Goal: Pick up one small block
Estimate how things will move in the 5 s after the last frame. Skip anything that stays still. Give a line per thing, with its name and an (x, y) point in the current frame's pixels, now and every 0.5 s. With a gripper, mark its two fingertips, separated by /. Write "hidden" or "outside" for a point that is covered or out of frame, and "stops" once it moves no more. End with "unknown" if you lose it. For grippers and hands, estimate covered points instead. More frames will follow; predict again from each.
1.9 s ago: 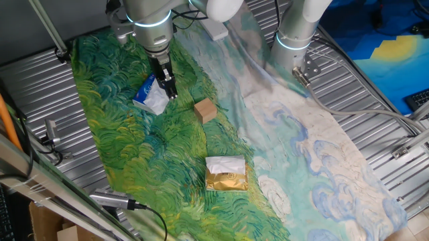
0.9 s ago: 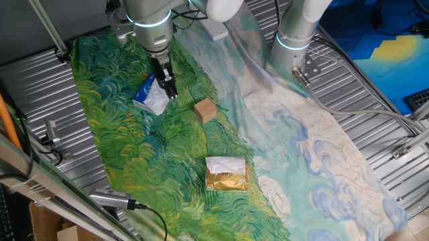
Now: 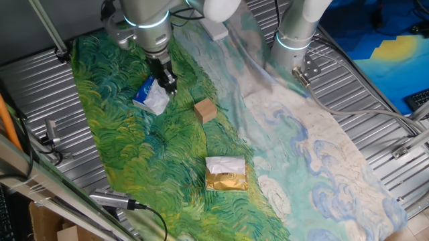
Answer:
gripper: (171, 94)/(161, 83) (168, 90)/(165, 88) (166, 89)/(166, 89) (166, 89)/(166, 89) (166, 89)/(166, 89) (164, 93)/(164, 93) (159, 101)/(159, 101) (163, 100)/(163, 100) stops

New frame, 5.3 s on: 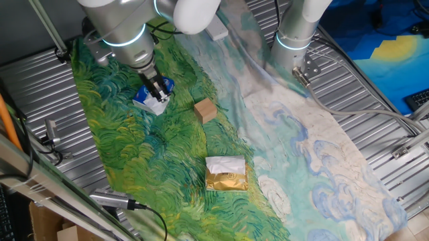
gripper: (164, 100)/(164, 100) (164, 99)/(164, 99) (163, 100)/(163, 100) (164, 100)/(164, 100) (165, 100)/(165, 99) (187, 104)/(183, 98) (206, 110)/(197, 98) (207, 115)/(198, 104) stops

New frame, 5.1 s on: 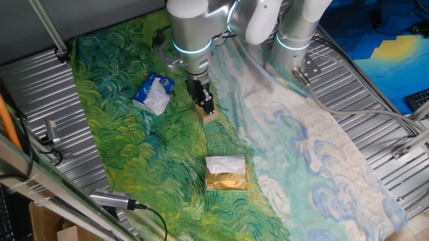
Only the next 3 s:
small wooden block: (206, 112) (206, 111) (205, 110) (206, 101) (203, 87) (201, 77) (201, 70)
gripper: (208, 114)/(196, 101) (207, 117)/(197, 104) (206, 114)/(197, 103) (206, 102)/(197, 91) (202, 89)/(192, 77) (197, 76)/(185, 63) (201, 71)/(190, 58)

